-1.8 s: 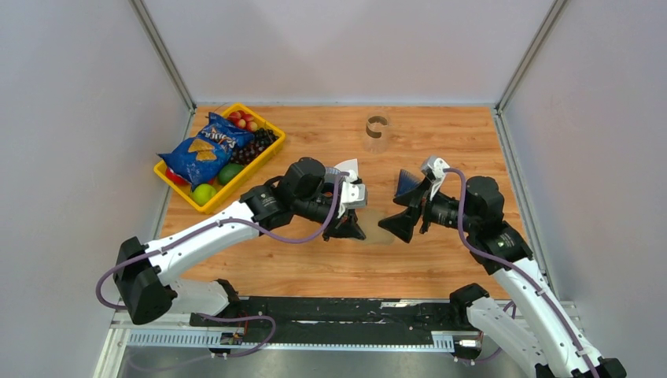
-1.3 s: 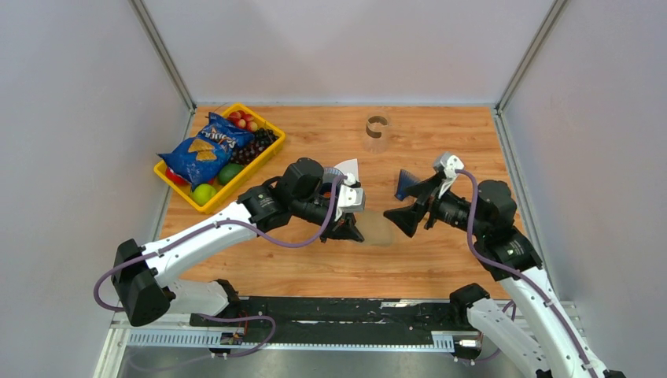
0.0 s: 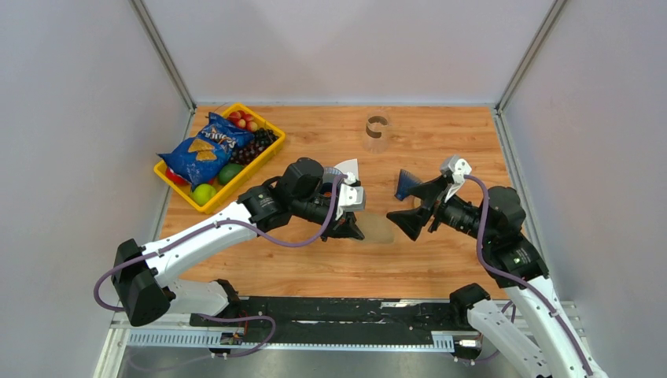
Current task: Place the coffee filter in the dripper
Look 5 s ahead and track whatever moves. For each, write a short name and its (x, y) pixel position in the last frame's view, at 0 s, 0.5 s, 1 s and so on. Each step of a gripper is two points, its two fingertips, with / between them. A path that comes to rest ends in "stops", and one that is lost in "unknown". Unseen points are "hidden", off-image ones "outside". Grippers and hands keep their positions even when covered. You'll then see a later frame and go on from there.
brown paper coffee filter: (374, 228) (374, 228) (374, 229) (374, 231) (372, 235) (372, 236) (377, 221) (391, 202) (412, 188) stops
robot's left gripper: (364, 239)/(364, 239) (364, 238)/(364, 238) (364, 238)/(364, 238) (364, 238)/(364, 238) (364, 242)/(364, 242) (363, 244)/(363, 244) (370, 231)/(368, 242) (359, 180)/(375, 207) (383, 170)/(410, 183) (392, 164)/(422, 171) (389, 171)/(420, 179)
robot's right gripper: (387, 213)/(406, 190) (383, 221)/(397, 197) (381, 225)/(395, 201) (380, 228)/(392, 205) (377, 236)/(382, 219) (376, 235)/(377, 230) (378, 228)/(378, 228) (404, 194)/(404, 194) (415, 189)/(415, 189) stops

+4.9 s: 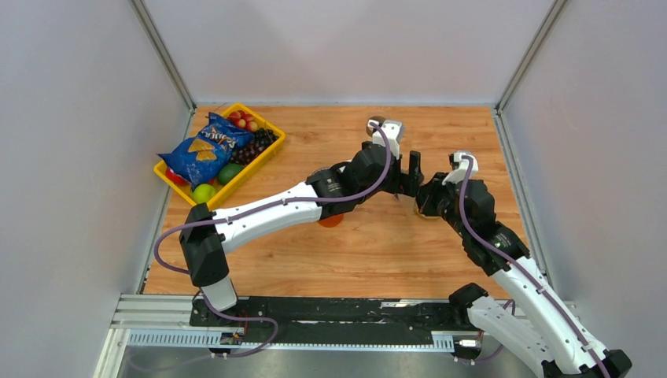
brown paper coffee filter: (414, 191) (413, 192) (411, 193) (413, 192) (413, 193) (410, 193) (408, 193) (405, 194) (400, 197) (396, 199) (386, 196)
robot's left gripper: (392, 169)/(423, 177) (381, 171)/(412, 180) (386, 173)/(412, 181) (391, 177)/(416, 186) (388, 183)/(411, 192) (389, 186)/(410, 194) (399, 184)/(402, 185) (387, 181)/(387, 181) (381, 187)/(381, 187) (380, 192)/(380, 192) (383, 196)/(383, 196)
robot's right gripper: (413, 189)/(413, 189) (414, 188)/(414, 188) (413, 188)/(413, 188) (415, 190)/(415, 190) (415, 190)/(415, 190) (413, 190)/(413, 190) (412, 191)/(412, 191) (418, 191)/(418, 191) (414, 190)/(414, 190) (406, 196)/(406, 196) (391, 198)/(402, 194)

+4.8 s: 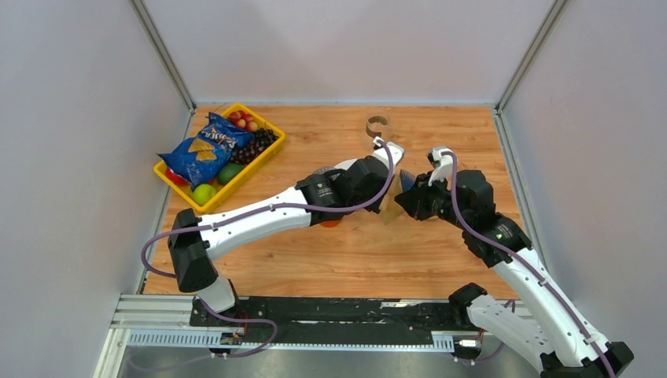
brown paper coffee filter: (393, 200) (375, 188) (357, 176) (343, 173) (333, 176) (327, 178) (322, 179) stops
robot's left gripper: (382, 194)/(382, 194) (383, 195)/(383, 195) (356, 171)/(356, 171) (322, 171)/(322, 171) (320, 179)/(320, 179) (312, 179)/(328, 179) (306, 174)/(331, 173) (289, 158)/(315, 156) (314, 167)/(326, 167) (320, 182)/(330, 182) (314, 187)/(323, 188)
robot's right gripper: (396, 197)/(398, 197) (397, 194)/(421, 186) (404, 188)/(433, 181) (402, 189)/(431, 182) (402, 189)/(431, 182) (403, 188)/(433, 181) (403, 187)/(433, 181) stops

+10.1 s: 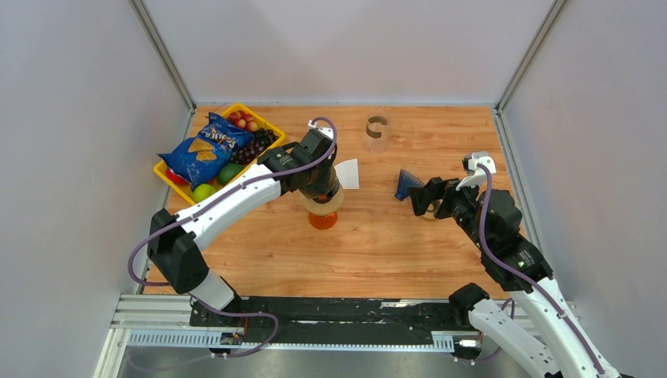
robot's left gripper: (316, 185)/(326, 187) (314, 186)/(330, 189) (313, 185)/(333, 190) (316, 185)/(332, 189) (318, 186)/(331, 189) (319, 186)/(329, 188) (318, 178)/(329, 181) (297, 149)/(330, 154) (239, 174)/(270, 167) (234, 196)/(264, 186) (229, 198)/(258, 186)
robot's right gripper: (409, 187)/(440, 182) (409, 187)/(440, 182) (409, 187)/(440, 182) (409, 187)/(440, 182) (410, 187)/(441, 182) (410, 187)/(441, 182) (410, 187)/(441, 182) (411, 186)/(443, 182) (406, 185)/(438, 183) (411, 183)/(441, 189) (440, 197)/(466, 212)

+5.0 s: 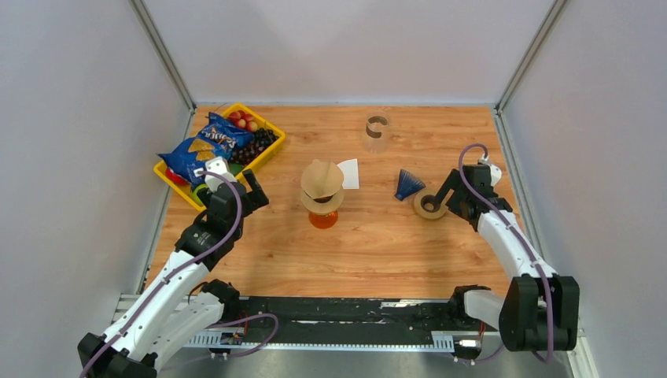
wooden ring: (429, 205) (429, 205) (430, 204) (436, 194) (416, 129) (387, 104) (376, 107) (377, 111) stops
robot's right gripper: (440, 197)/(465, 212) (432, 207)/(451, 218) (435, 206)/(445, 212) (445, 198)/(452, 202) (433, 129)/(440, 132) (394, 104)/(401, 106) (387, 106)/(394, 107) (387, 112)/(394, 113) (385, 111)/(397, 113) (382, 111)/(399, 112) (397, 124)/(429, 122)

